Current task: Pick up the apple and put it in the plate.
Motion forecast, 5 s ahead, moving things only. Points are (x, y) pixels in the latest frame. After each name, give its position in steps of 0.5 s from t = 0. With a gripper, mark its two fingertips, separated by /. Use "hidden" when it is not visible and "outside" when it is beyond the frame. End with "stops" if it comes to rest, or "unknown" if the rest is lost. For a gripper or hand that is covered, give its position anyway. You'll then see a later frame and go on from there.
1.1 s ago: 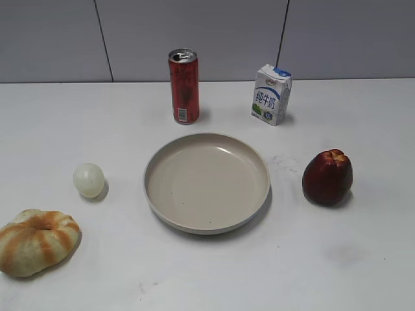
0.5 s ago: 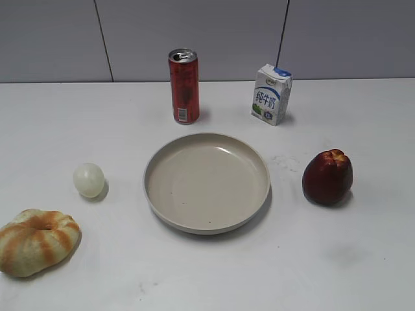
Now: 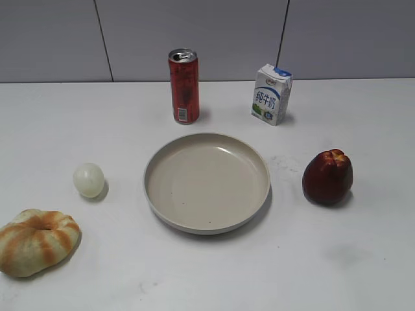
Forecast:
dark red apple: (327, 178) (327, 178) (327, 178) (327, 178) (306, 166) (260, 143) (225, 139) (213, 165) (209, 167) stops
robot's right gripper: outside (388, 145)/outside (331, 140)/(371, 140) (312, 160)/(348, 160) (312, 170)/(345, 170) (293, 142)/(326, 139) (195, 124)/(227, 116) (196, 163)/(225, 154) (192, 113)/(227, 105) (315, 31)/(351, 31) (377, 78)/outside

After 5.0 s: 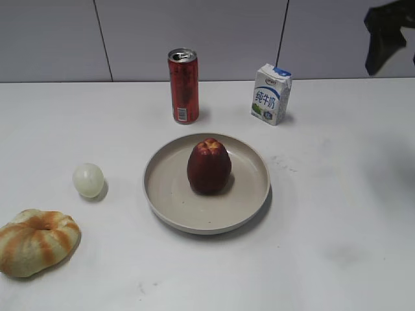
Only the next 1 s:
robot's right gripper: (372, 69)/(413, 67) outside outside

